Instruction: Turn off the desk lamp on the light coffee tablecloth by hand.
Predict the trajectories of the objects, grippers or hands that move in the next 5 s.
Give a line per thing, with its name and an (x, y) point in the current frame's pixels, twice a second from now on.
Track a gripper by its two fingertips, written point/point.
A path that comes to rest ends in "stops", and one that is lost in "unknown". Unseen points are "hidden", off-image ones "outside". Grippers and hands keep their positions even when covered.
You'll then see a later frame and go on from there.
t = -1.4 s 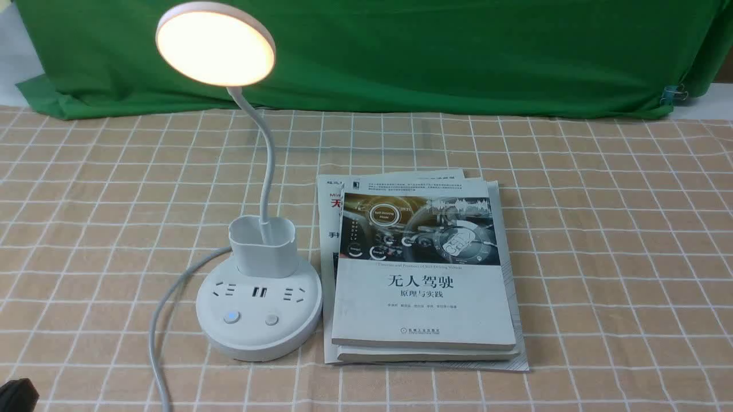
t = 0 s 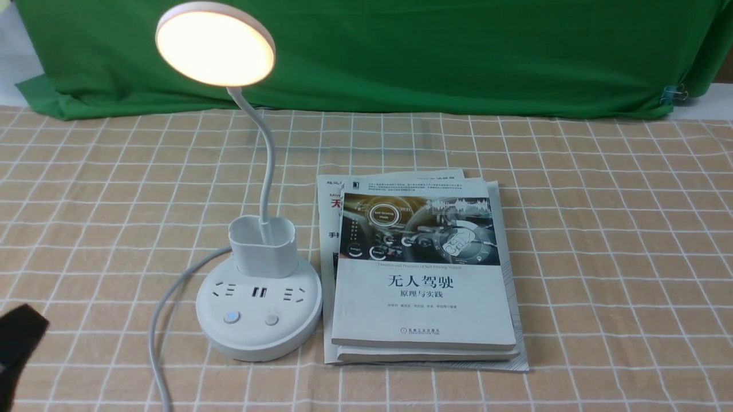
robot's left gripper: (21, 323)/(22, 323) (173, 356)/(173, 356) (271, 310)/(271, 310) (270, 319)/(270, 319) (278, 326)/(278, 326) (275, 315)/(275, 315) (276, 321)/(276, 321) (279, 326)/(279, 326) (275, 313)/(275, 313) (271, 312)/(271, 312) (201, 342)/(202, 342)

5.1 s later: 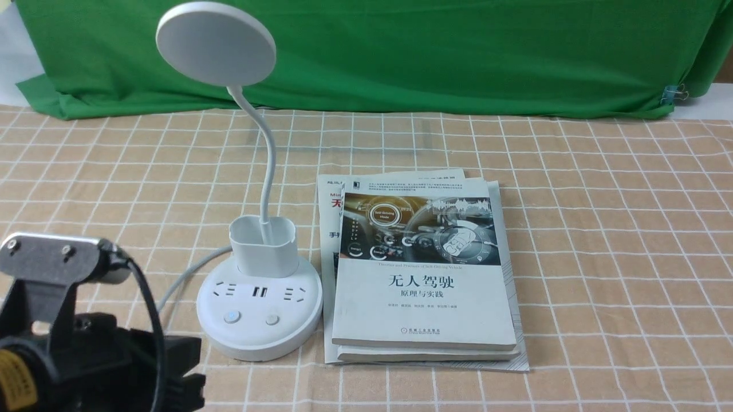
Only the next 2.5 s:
robot's left gripper: (189, 356)/(189, 356) (167, 357)/(168, 358) (21, 366)/(22, 366) (22, 407)/(22, 407) stops

